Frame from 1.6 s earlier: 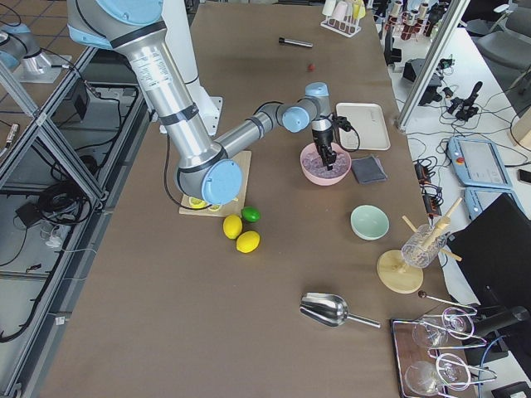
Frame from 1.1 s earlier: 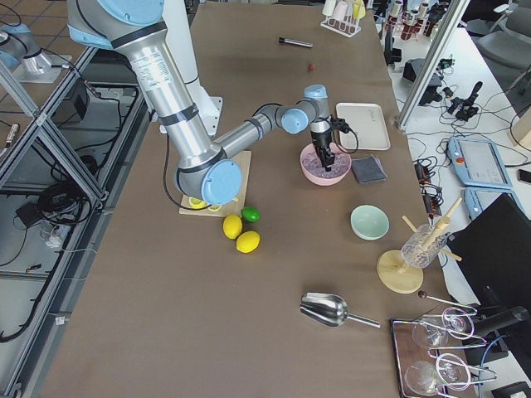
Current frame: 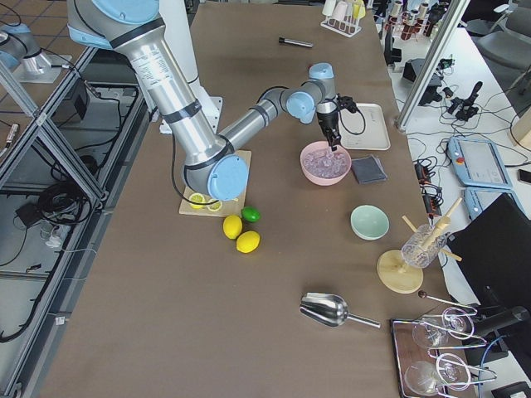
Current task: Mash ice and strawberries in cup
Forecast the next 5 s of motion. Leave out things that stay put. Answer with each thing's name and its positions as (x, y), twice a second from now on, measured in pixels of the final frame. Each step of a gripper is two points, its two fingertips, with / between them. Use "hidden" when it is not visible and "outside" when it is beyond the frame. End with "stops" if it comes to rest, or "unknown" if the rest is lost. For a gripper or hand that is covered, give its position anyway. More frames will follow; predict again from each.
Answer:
clear ice cube: (334, 150) (319, 122) (309, 104) hidden hidden hidden hidden hidden hidden hidden hidden
robot's left gripper: outside outside outside outside outside (301, 9)/(302, 15) (306, 22)/(307, 29) (308, 29)/(308, 36) (309, 47)/(307, 55) (315, 58)/(314, 66) (314, 62)/(312, 70)
robot's right gripper: (331, 148)/(334, 151) (316, 111)/(317, 114) (305, 103)/(307, 106) (308, 99)/(312, 110) (325, 110)/(331, 127) (331, 162)/(338, 184) (306, 216)/(309, 244) (289, 256)/(294, 286) (284, 264)/(288, 296) (284, 266)/(289, 297) (283, 268)/(285, 300)

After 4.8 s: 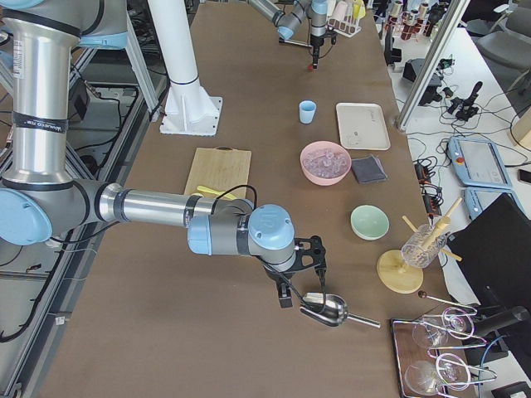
red strawberry: (311, 66) (311, 66) (311, 66) (311, 68) (312, 76) (313, 83) (311, 93) (309, 101) hidden hidden hidden
robot's left gripper: (314, 61)/(313, 69) (313, 63)/(312, 70) (312, 64)/(311, 70) (312, 66)/(312, 69) (318, 64)/(319, 67) (314, 81)/(316, 84) (308, 98)/(310, 101) (307, 100)/(310, 104) (309, 85)/(313, 94) (307, 63)/(309, 71) (309, 40)/(308, 48)

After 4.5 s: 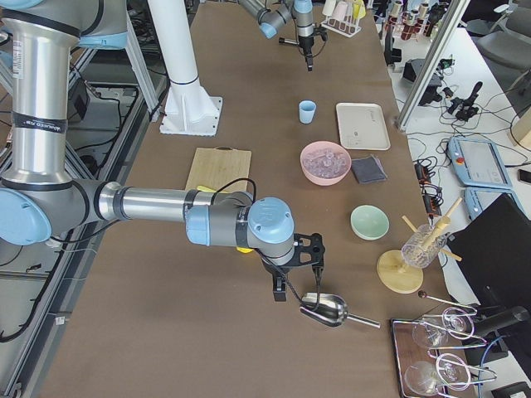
steel muddler with black tip: (295, 42) (295, 42) (295, 42) (295, 42) (295, 42) (297, 42) (306, 39) (332, 29) (345, 29) (336, 43) (327, 57)
robot's left gripper: (307, 63)/(309, 72) (309, 40)/(308, 48) (309, 38)/(307, 46) (305, 42)/(304, 46) (303, 43)/(301, 47) (302, 44)/(301, 47) (311, 42)/(310, 44) (343, 28)/(342, 30) (357, 24)/(357, 26) (341, 46)/(340, 47) (333, 51)/(331, 52)
robot's right gripper: (282, 260)/(283, 292) (282, 260)/(283, 293) (282, 260)/(284, 292) (282, 261)/(284, 293) (282, 261)/(283, 294) (282, 262)/(283, 294) (283, 262)/(284, 295) (285, 258)/(286, 291) (287, 258)/(289, 291) (281, 262)/(281, 294) (268, 264)/(265, 297)

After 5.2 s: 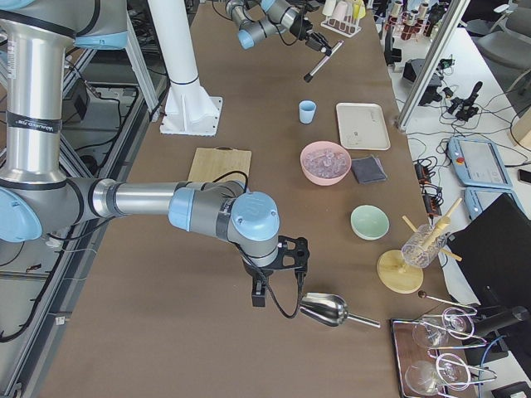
steel muddler with black tip: (324, 61) (320, 71) (316, 79) (314, 79) (313, 80) (312, 82) (314, 85) (315, 87) (316, 88) (318, 86) (319, 84)
robot's left gripper: (333, 54)/(331, 55) (330, 63)/(328, 64) (324, 71)/(322, 72) (321, 66)/(320, 69) (318, 67)/(317, 70) (318, 72)/(316, 75) (319, 75)/(318, 78) (322, 76)/(321, 79) (321, 80)/(320, 83) (321, 81)/(320, 84) (326, 70)/(324, 73)

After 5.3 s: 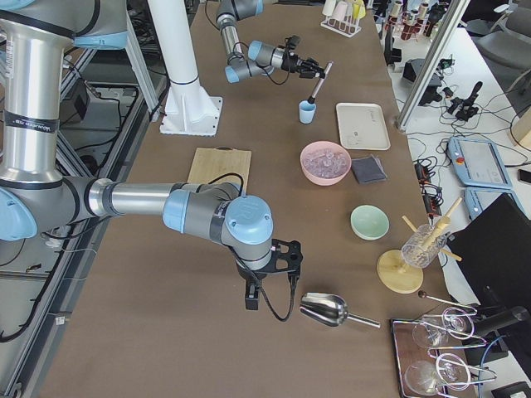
steel muddler with black tip: (320, 83) (317, 91) (318, 83) (319, 83) (319, 85) (316, 80) (307, 67) (299, 55) (293, 50) stops
robot's left gripper: (326, 74)/(325, 77) (323, 83)/(322, 86) (324, 75)/(322, 78) (330, 72)/(328, 73) (326, 80)/(326, 80) (329, 81)/(328, 81) (322, 76)/(323, 77) (308, 57)/(308, 58) (297, 48)/(297, 50) (312, 29)/(312, 34) (313, 7)/(313, 11)

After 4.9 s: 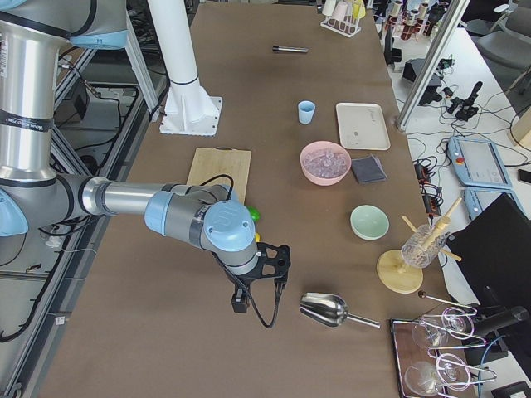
robot's left gripper: (317, 9)/(317, 14) (304, 2)/(303, 7) outside outside outside outside outside outside outside outside outside
robot's right gripper: (252, 269)/(247, 303) (254, 268)/(248, 302) (255, 267)/(249, 301) (256, 268)/(249, 302) (252, 270)/(246, 304) (253, 269)/(248, 303) (254, 273)/(247, 308) (280, 266)/(278, 300) (290, 249)/(291, 279) (302, 247)/(303, 278) (320, 239)/(324, 269)

